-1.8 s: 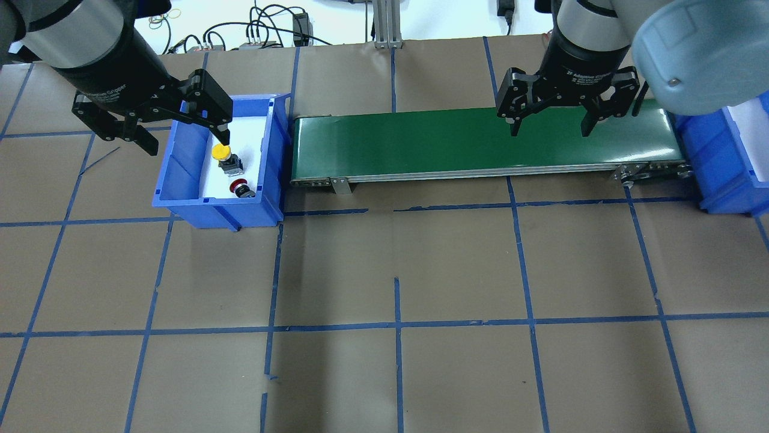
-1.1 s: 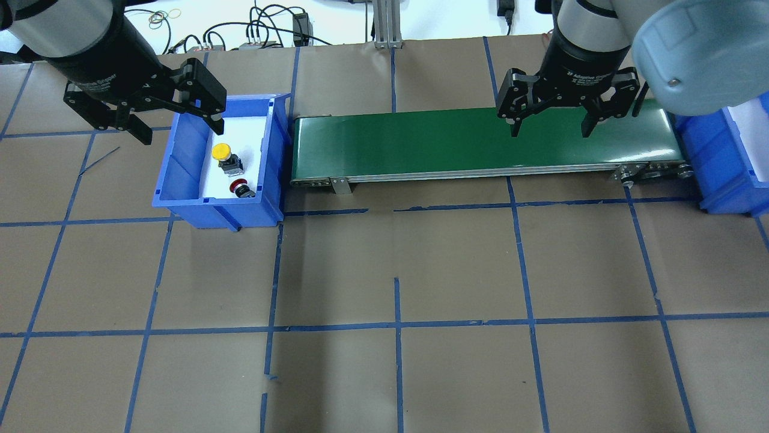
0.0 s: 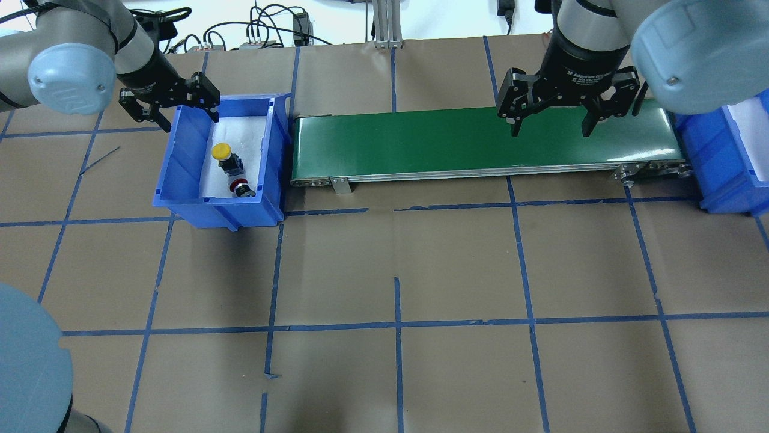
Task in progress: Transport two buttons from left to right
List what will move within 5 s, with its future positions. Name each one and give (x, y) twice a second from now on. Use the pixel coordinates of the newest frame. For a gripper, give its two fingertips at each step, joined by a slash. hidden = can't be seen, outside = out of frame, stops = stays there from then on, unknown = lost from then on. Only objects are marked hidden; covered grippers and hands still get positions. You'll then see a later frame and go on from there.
yellow push button: (227, 159) (227, 159) (227, 159) (227, 159) (228, 159) (218, 148) (246, 127) (286, 104) (313, 101) (330, 114) (347, 127)
robot's left gripper: (169, 127)/(213, 117) (189, 138)/(231, 128) (197, 147)/(238, 139) (201, 152)/(240, 144) (211, 159)/(239, 153) (208, 149)/(227, 145) (200, 124)/(222, 120) (268, 93)/(290, 85) (320, 113)/(339, 106) (332, 128)/(351, 121) (333, 130)/(353, 124)

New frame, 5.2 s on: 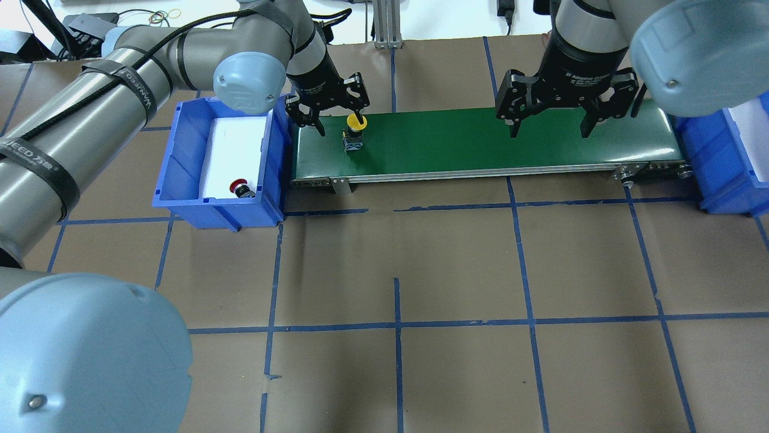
yellow push button: (354, 132) (354, 132) (362, 132) (369, 132) (375, 131) (382, 131) (389, 131) (396, 130) (403, 130) (409, 130) (415, 130)
robot's left gripper: (327, 130)/(358, 120) (315, 116)/(359, 102) (227, 84)/(274, 73) (157, 113)/(202, 100) (152, 123)/(196, 106) (168, 140)/(206, 115) (189, 163)/(216, 145) (203, 183)/(229, 165) (212, 189)/(237, 171) stops

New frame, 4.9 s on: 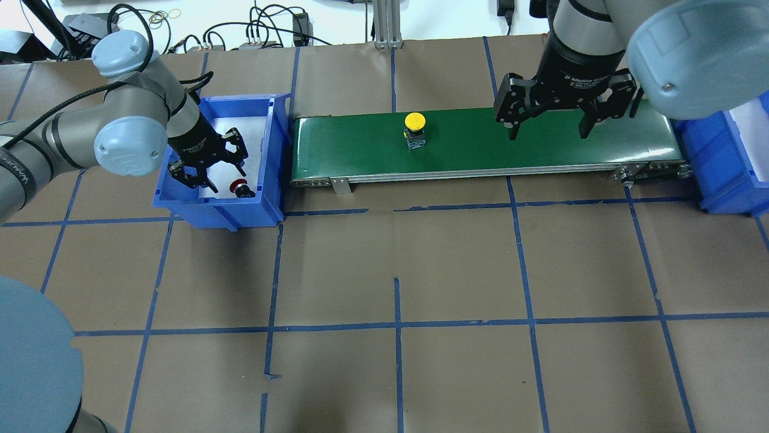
yellow push button: (415, 130) (422, 129) (428, 129) (435, 128) (441, 127) (448, 127) (455, 127) (462, 126) (469, 126) (476, 126) (484, 126)
red push button: (243, 190) (243, 190) (243, 190) (243, 190) (243, 190) (243, 190) (243, 190) (243, 190) (243, 190) (237, 183) (233, 175)
robot's left gripper: (216, 188)/(241, 173) (221, 192)/(245, 178) (224, 194)/(248, 180) (225, 194)/(248, 181) (227, 194)/(248, 182) (228, 195)/(248, 184) (229, 196)/(248, 184) (230, 197)/(249, 186) (230, 198)/(250, 187) (231, 191)/(245, 183) (221, 172)/(235, 164)
robot's right gripper: (514, 135)/(579, 133) (514, 135)/(578, 133) (514, 135)/(578, 134) (514, 135)/(578, 133) (515, 134)/(580, 133) (530, 132)/(595, 130) (562, 123)/(629, 119) (619, 116)/(688, 112) (666, 121)/(734, 117) (655, 113)/(719, 112) (629, 110)/(683, 110)

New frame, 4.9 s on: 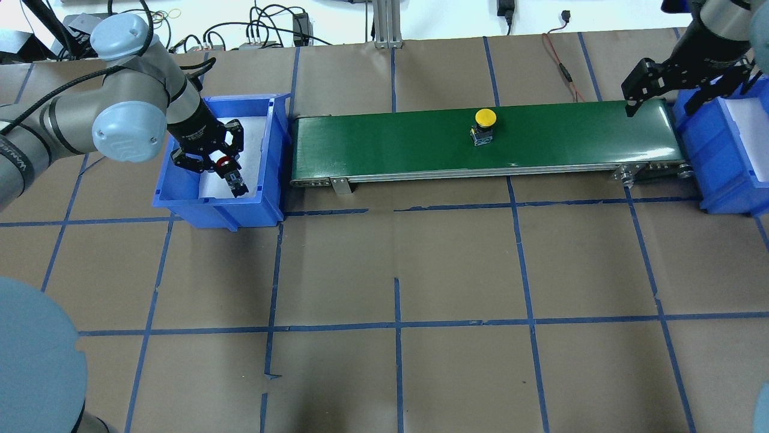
yellow push button: (483, 126) (490, 126) (497, 125) (504, 124) (512, 124) (519, 124) (526, 124) (534, 123) (541, 123) (548, 123) (555, 122)
red push button: (232, 177) (241, 159) (251, 140) (261, 122) (293, 125) (306, 125) (318, 120) (332, 126) (341, 129) (348, 130) (355, 130)
robot's left gripper: (223, 174)/(236, 166) (191, 147)/(207, 138) (197, 125)/(215, 116) (249, 118)/(265, 110) (284, 121)/(298, 114) (297, 122)/(311, 115) (307, 117)/(321, 110) (319, 124)/(340, 112) (309, 125)/(346, 104) (250, 113)/(296, 98) (170, 111)/(227, 96)
robot's right gripper: (631, 112)/(687, 111) (613, 105)/(661, 104) (608, 98)/(654, 98) (607, 102)/(651, 97) (609, 112)/(648, 97) (610, 115)/(646, 95) (608, 120)/(643, 101) (607, 126)/(638, 102) (620, 127)/(631, 90) (629, 123)/(627, 82) (631, 122)/(627, 81)

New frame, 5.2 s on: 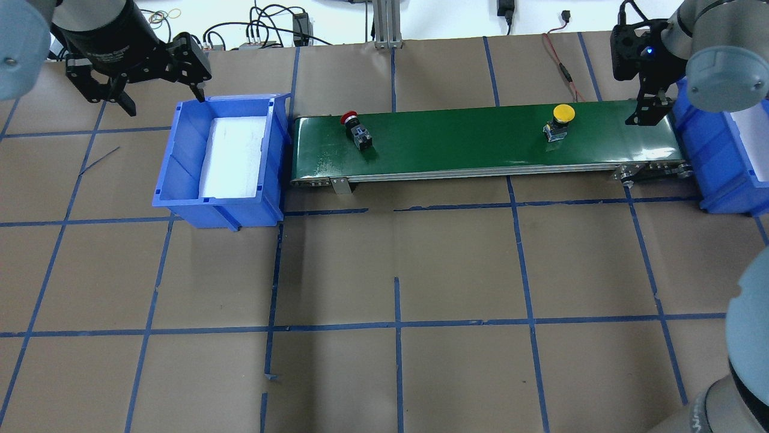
yellow push button: (559, 121) (566, 121) (572, 120) (579, 120) (586, 120) (593, 120) (600, 118) (606, 115) (620, 98) (714, 68) (763, 92)
red push button: (358, 130) (364, 130) (371, 130) (377, 130) (383, 130) (390, 129) (397, 129) (404, 129) (410, 129) (416, 128) (422, 127)
robot's left gripper: (137, 109)/(200, 95) (113, 111)/(184, 100) (120, 123)/(189, 111) (125, 129)/(193, 117) (141, 126)/(207, 112) (138, 125)/(204, 112) (135, 133)/(201, 120) (133, 140)/(199, 126) stops
robot's right gripper: (631, 121)/(627, 79) (630, 121)/(624, 80) (627, 124)/(618, 86) (626, 122)/(616, 86) (617, 123)/(606, 87) (614, 126)/(603, 89) (610, 129)/(600, 95) (614, 122)/(610, 107) (629, 103)/(626, 88) (721, 78)/(719, 61) outside

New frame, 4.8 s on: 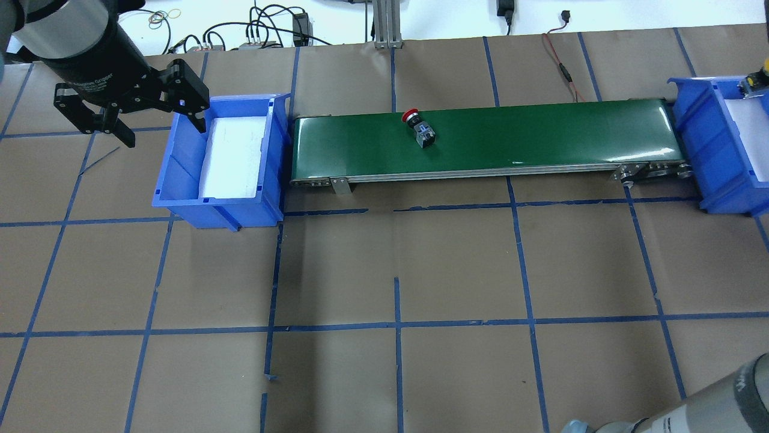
yellow push button: (758, 79) (767, 109) (765, 125) (764, 133) (762, 142) (761, 150) stops
red push button: (419, 127) (426, 127) (433, 127) (439, 127) (446, 127) (452, 126) (460, 126) (467, 125) (474, 125) (481, 124) (487, 124)
robot's left gripper: (134, 140)/(200, 126) (140, 141)/(204, 127) (143, 139)/(207, 125) (141, 138)/(205, 124) (138, 133)/(203, 118) (138, 131)/(203, 116) (135, 129)/(201, 114) stops
robot's right gripper: outside outside outside outside outside outside outside (710, 119)/(692, 77) (660, 121)/(653, 80) (625, 124)/(635, 87) (594, 123)/(617, 93)

